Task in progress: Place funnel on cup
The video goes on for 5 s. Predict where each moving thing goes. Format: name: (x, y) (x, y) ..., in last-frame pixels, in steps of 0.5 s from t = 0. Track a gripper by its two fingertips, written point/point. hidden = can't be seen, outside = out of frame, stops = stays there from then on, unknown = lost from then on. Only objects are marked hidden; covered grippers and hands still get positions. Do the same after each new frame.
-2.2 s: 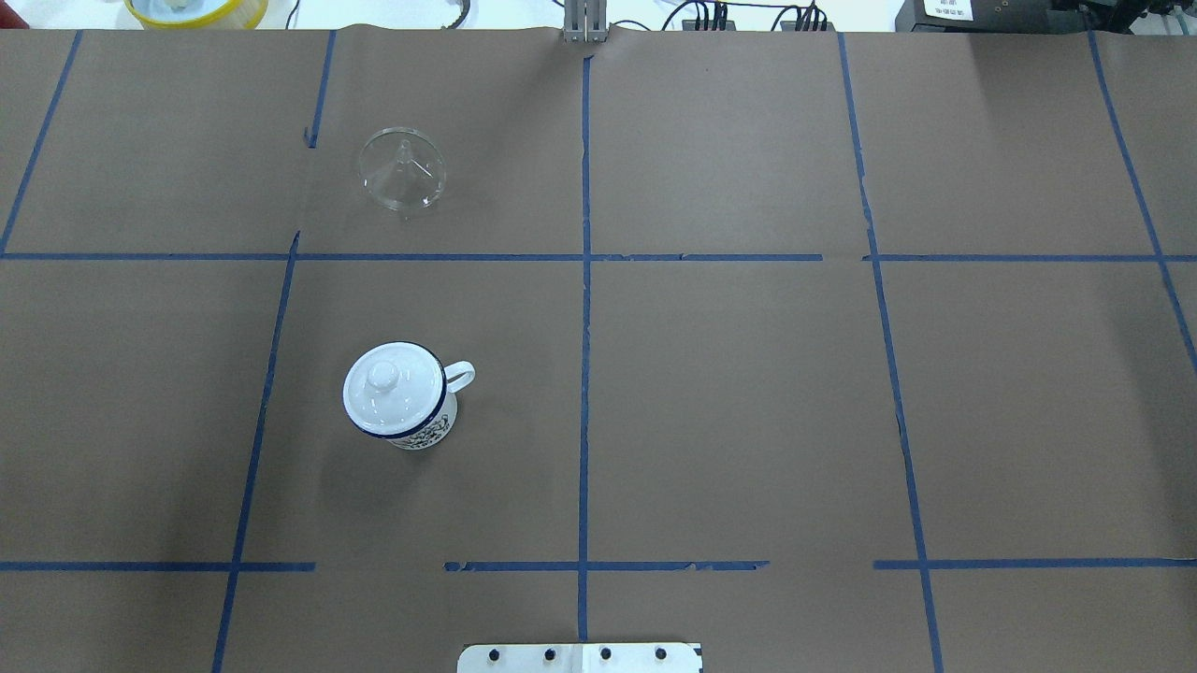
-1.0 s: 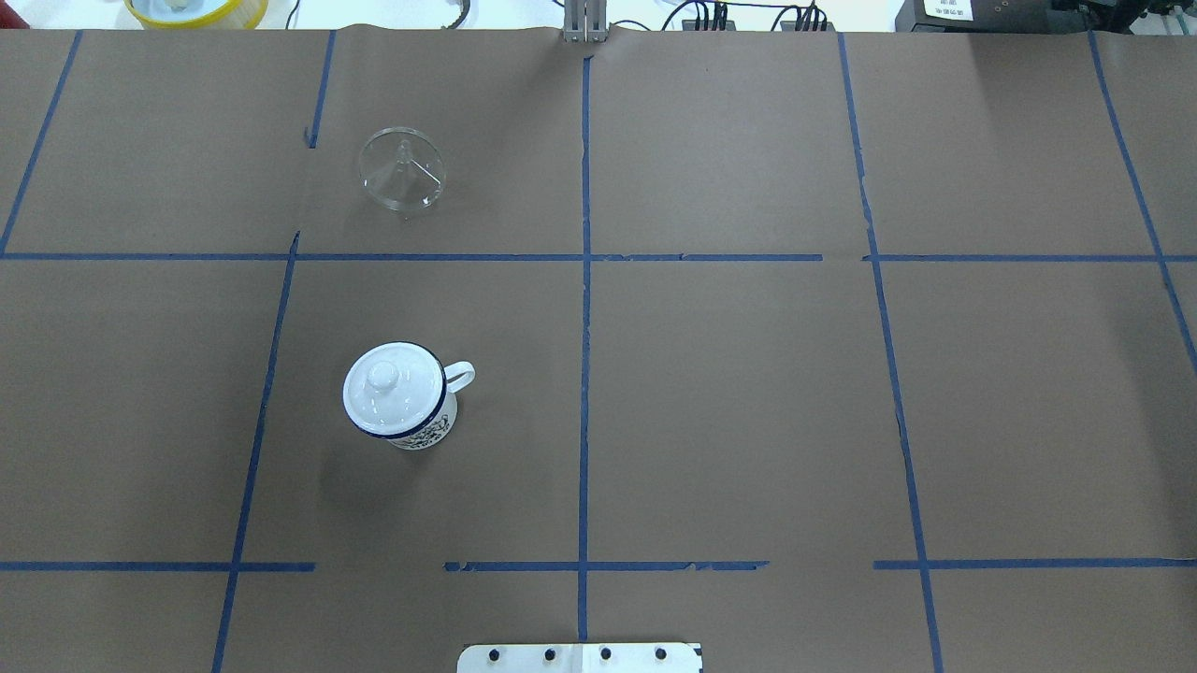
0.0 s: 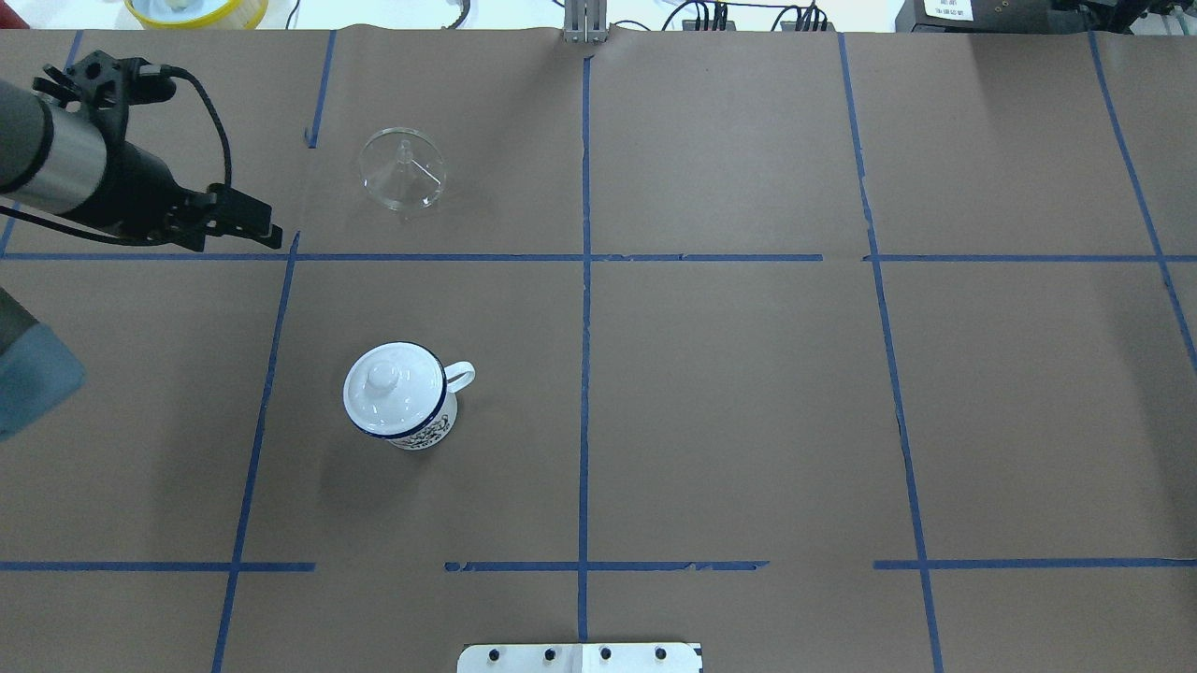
white cup lid with knob: (393, 387) (393, 387) (393, 387) (393, 387) (393, 387) (393, 387) (393, 387) (393, 387) (388, 382) (358, 357) (248, 382)
robot's left gripper: (207, 244)/(278, 242) (318, 339)/(396, 324) (345, 384)/(422, 365) (352, 385)/(420, 369) (386, 378)/(391, 377) (370, 377)/(399, 371) (349, 381)/(413, 368) (355, 384)/(414, 372) (372, 383)/(403, 377) (331, 351)/(362, 348) (214, 376)/(244, 379)

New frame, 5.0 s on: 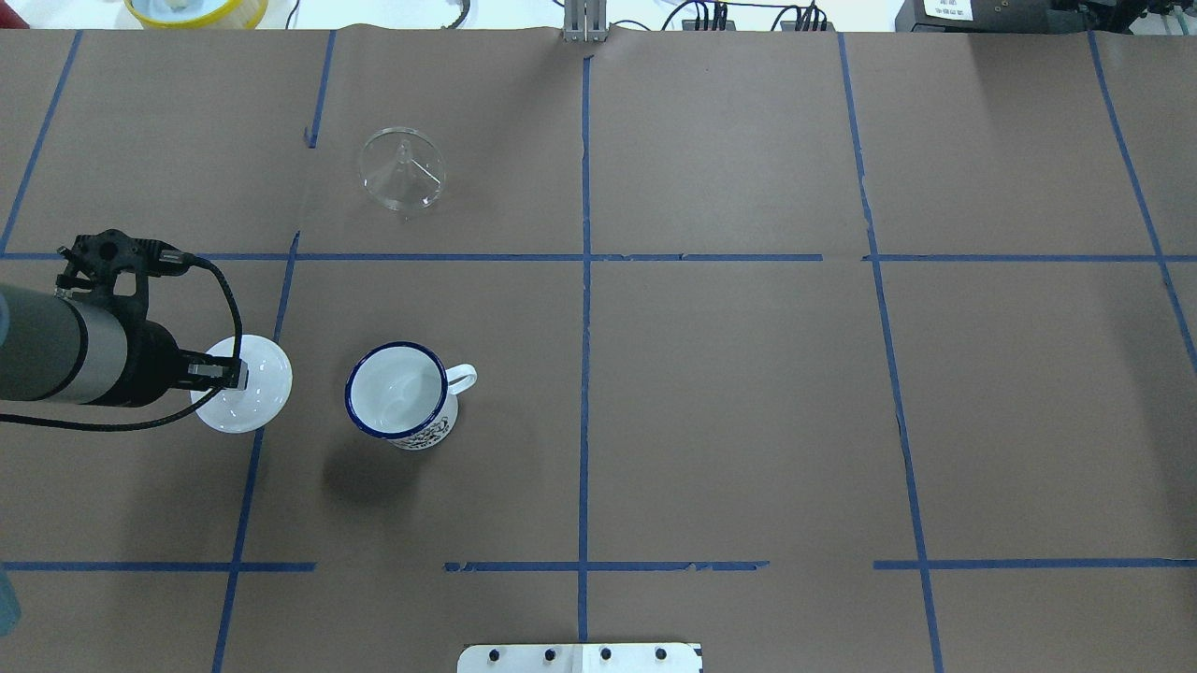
white cup lid with knob: (241, 383) (266, 427) (285, 456) stops
robot's left gripper: (215, 378)/(245, 381) (250, 435)/(276, 438) (257, 449)/(285, 453) (241, 431)/(303, 438) (279, 298)/(343, 265) (381, 217)/(406, 151) (415, 203)/(423, 137) (393, 163)/(394, 95) (397, 153)/(398, 86) (404, 142)/(405, 105) (407, 131)/(407, 128)

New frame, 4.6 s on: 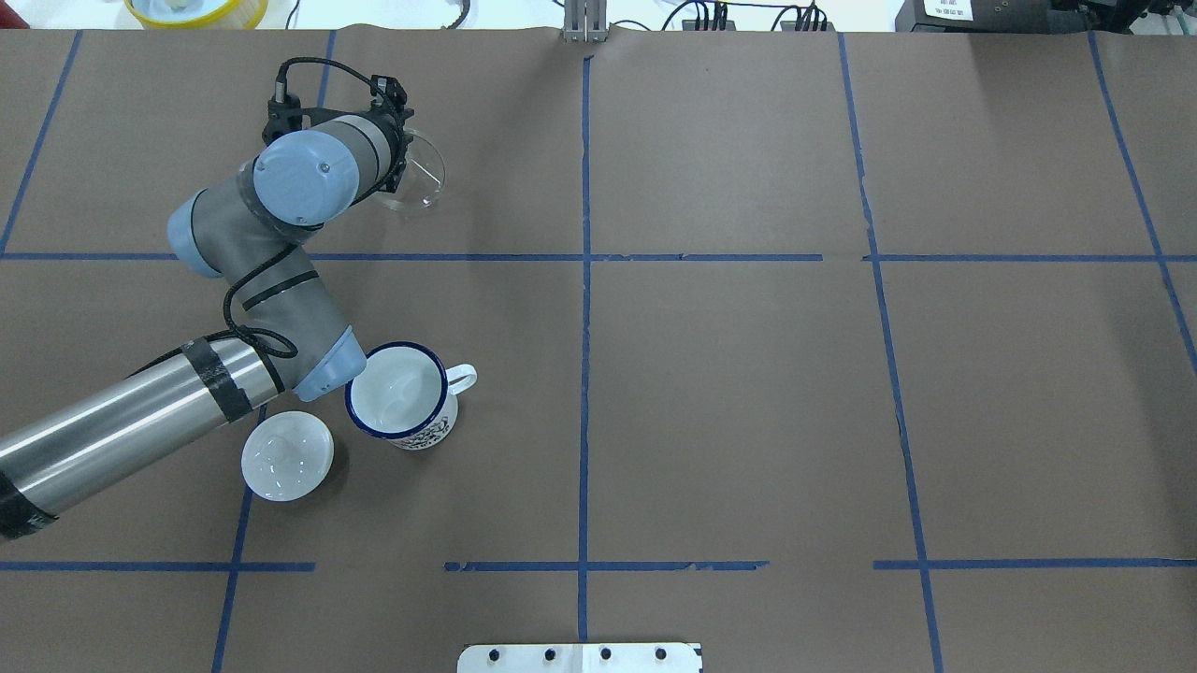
clear glass funnel: (402, 170) (409, 163) (434, 148) (434, 165) (406, 228) (382, 310) (386, 368) (389, 381) stops
robot's left gripper: (405, 139)/(405, 112) (410, 127)/(410, 124) (450, 87)/(450, 84) (465, 122)/(467, 118) (451, 189)/(455, 187) (425, 286)/(430, 285) (429, 364)/(433, 364) (435, 380)/(439, 380) (441, 391)/(444, 391) (417, 396)/(453, 394) (346, 323)/(432, 323)

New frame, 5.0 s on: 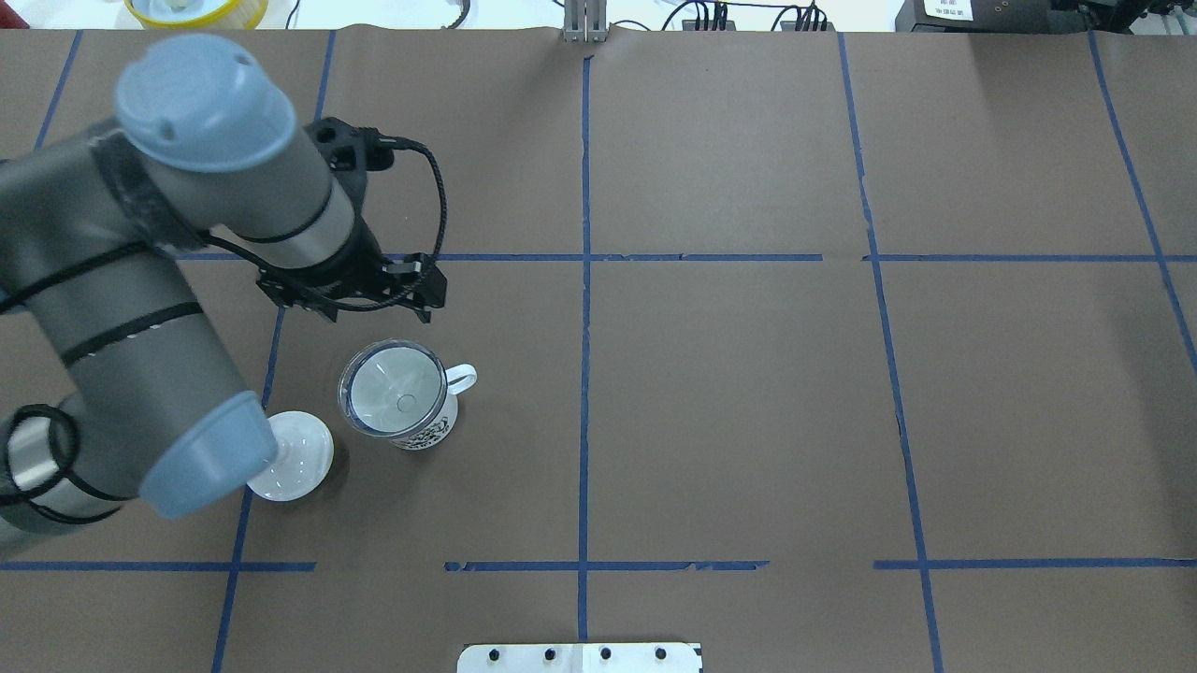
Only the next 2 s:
robot's left gripper: (337, 315)/(422, 316) (110, 227)/(188, 247) outside outside outside

